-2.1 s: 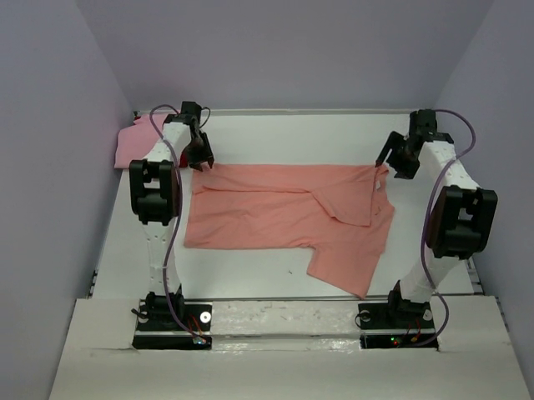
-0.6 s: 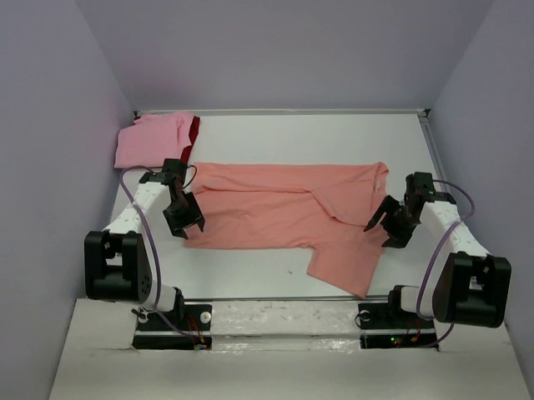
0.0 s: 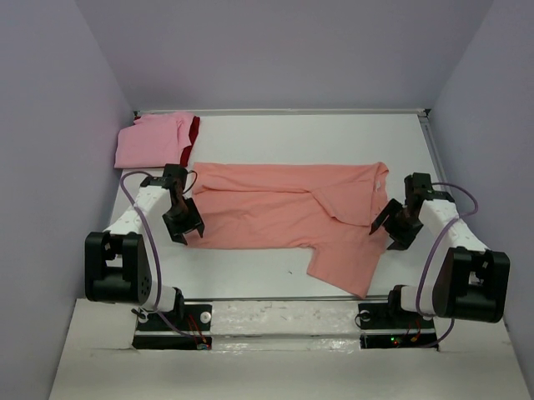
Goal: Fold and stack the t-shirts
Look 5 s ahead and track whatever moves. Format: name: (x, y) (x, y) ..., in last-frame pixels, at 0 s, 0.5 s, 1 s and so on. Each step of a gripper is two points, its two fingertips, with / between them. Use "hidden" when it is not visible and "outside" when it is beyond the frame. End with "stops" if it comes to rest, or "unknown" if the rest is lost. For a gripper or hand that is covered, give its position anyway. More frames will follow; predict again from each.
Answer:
salmon t-shirt: (298, 216) (298, 216) (298, 216) (298, 216) (298, 216) (298, 216) (298, 215) (298, 212) (298, 200) (298, 187) (297, 180)
robot's left gripper: (187, 242)/(201, 236) (188, 242)/(201, 235) (187, 240)/(201, 233) (186, 242)/(200, 236) (183, 244)/(195, 238) (191, 239)/(191, 239) (194, 236)/(194, 236) (197, 228)/(197, 228) (199, 214)/(199, 214) (202, 194)/(202, 194) (203, 187)/(203, 187)
robot's right gripper: (372, 234)/(388, 248) (372, 246)/(383, 256) (373, 247)/(382, 254) (373, 246)/(382, 254) (373, 246)/(381, 254) (376, 250)/(376, 250) (375, 248)/(375, 248) (374, 236)/(374, 236) (371, 223)/(371, 223) (368, 204)/(368, 204) (367, 196)/(369, 198)

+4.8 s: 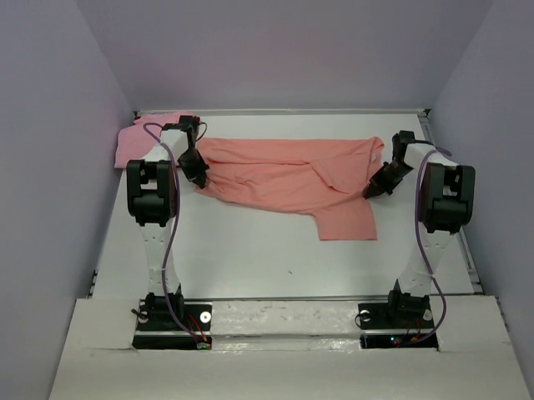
robot's left gripper: (203, 187)/(203, 187) (203, 190)/(203, 190) (203, 192)/(203, 192) (203, 192)/(203, 192) (202, 191)/(202, 191) (202, 191)/(202, 191) (202, 191)/(202, 191) (202, 191)/(202, 191) (202, 191)/(202, 191) (201, 188)/(201, 188) (194, 193)/(206, 188)
robot's right gripper: (368, 198)/(368, 198) (368, 190)/(380, 201) (370, 217)/(382, 230) (366, 245)/(378, 257) (370, 239)/(380, 247) (371, 236)/(378, 242) (371, 239)/(374, 242) (371, 242)/(375, 246) (374, 243)/(374, 243) (375, 229)/(375, 229) (374, 231)/(374, 231)

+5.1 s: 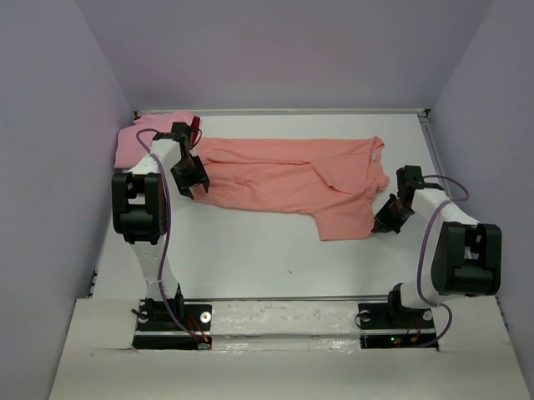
salmon t-shirt: (296, 179) (296, 179) (296, 179) (296, 179) (296, 179) (296, 178) (295, 177) (292, 174) (290, 170) stops
robot's left gripper: (194, 197)/(206, 192) (190, 192)/(203, 187) (192, 195)/(204, 190) (196, 191)/(200, 189) (198, 191)/(198, 191) (196, 186)/(196, 186) (189, 181)/(189, 181) (183, 181)/(183, 181) (182, 173)/(182, 173) (182, 166)/(182, 166) (180, 158)/(180, 158)
robot's right gripper: (374, 231)/(374, 231) (374, 231)/(374, 231) (374, 232)/(374, 232) (373, 232)/(373, 232) (373, 232)/(373, 232) (374, 214)/(374, 214) (377, 198)/(377, 198) (379, 191)/(379, 191) (380, 181)/(380, 181) (381, 166)/(381, 166) (380, 158)/(380, 158)

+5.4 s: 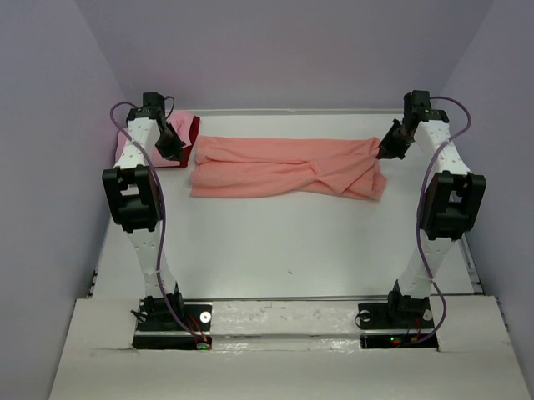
robot's left gripper: (182, 160)/(183, 160) (188, 187)/(197, 180) (186, 179)/(197, 170) (185, 180)/(197, 170) (187, 183)/(198, 174) (191, 182)/(198, 176) (199, 184)/(199, 184) (197, 180)/(197, 180) (194, 159)/(194, 159) (194, 153)/(194, 153) (193, 142)/(193, 142)
robot's right gripper: (380, 157)/(380, 157) (379, 158)/(379, 158) (379, 158)/(379, 158) (377, 160)/(377, 160) (377, 160)/(377, 160) (377, 161)/(377, 161) (377, 161)/(377, 161) (377, 160)/(377, 160) (379, 153)/(379, 153) (378, 142)/(378, 142) (377, 139)/(377, 139)

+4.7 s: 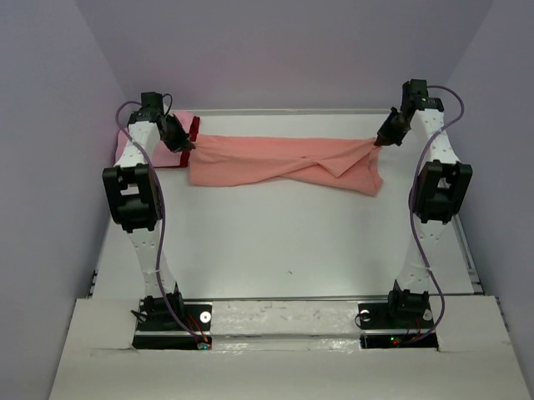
robot's left gripper: (194, 147)/(194, 147) (194, 142)/(194, 142) (195, 141)/(195, 141) (197, 138)/(197, 138) (193, 143)/(201, 136) (193, 148)/(203, 139) (206, 153)/(216, 145) (209, 155)/(219, 148) stops
robot's right gripper: (377, 144)/(377, 144) (377, 136)/(377, 136) (375, 135)/(375, 135) (370, 138)/(370, 138) (361, 141)/(375, 152) (364, 149)/(381, 161) (373, 171)/(388, 187) (370, 170)/(382, 187) (370, 179)/(377, 191) (372, 186)/(372, 186) (374, 184)/(374, 184)

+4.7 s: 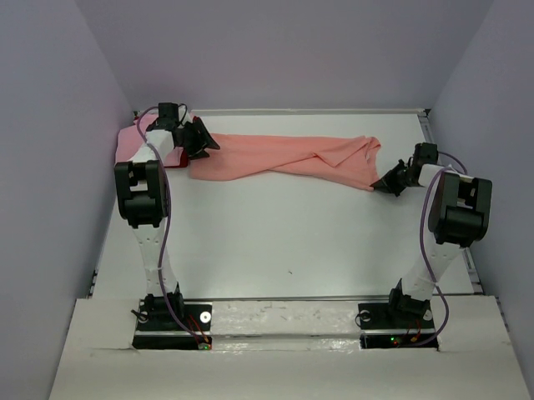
salmon t-shirt: (285, 157) (285, 157) (287, 155) (290, 155) (296, 157) (299, 160) (298, 175) (296, 191) (295, 198) stops
robot's left gripper: (210, 155)/(219, 148) (212, 161)/(217, 158) (214, 156)/(214, 156) (214, 157)/(214, 157) (217, 158)/(217, 158) (218, 159)/(218, 159) (213, 177)/(213, 177) (202, 195)/(202, 195) (201, 203)/(201, 203) (200, 188)/(201, 188) (197, 195)/(211, 187)
robot's right gripper: (372, 186)/(372, 186) (374, 182)/(374, 182) (379, 182)/(379, 182) (389, 181)/(389, 181) (398, 184)/(398, 184) (401, 188)/(401, 188) (401, 204)/(401, 204) (403, 219)/(403, 219) (397, 223)/(412, 238) (390, 202)/(405, 217) (362, 193)/(373, 206)

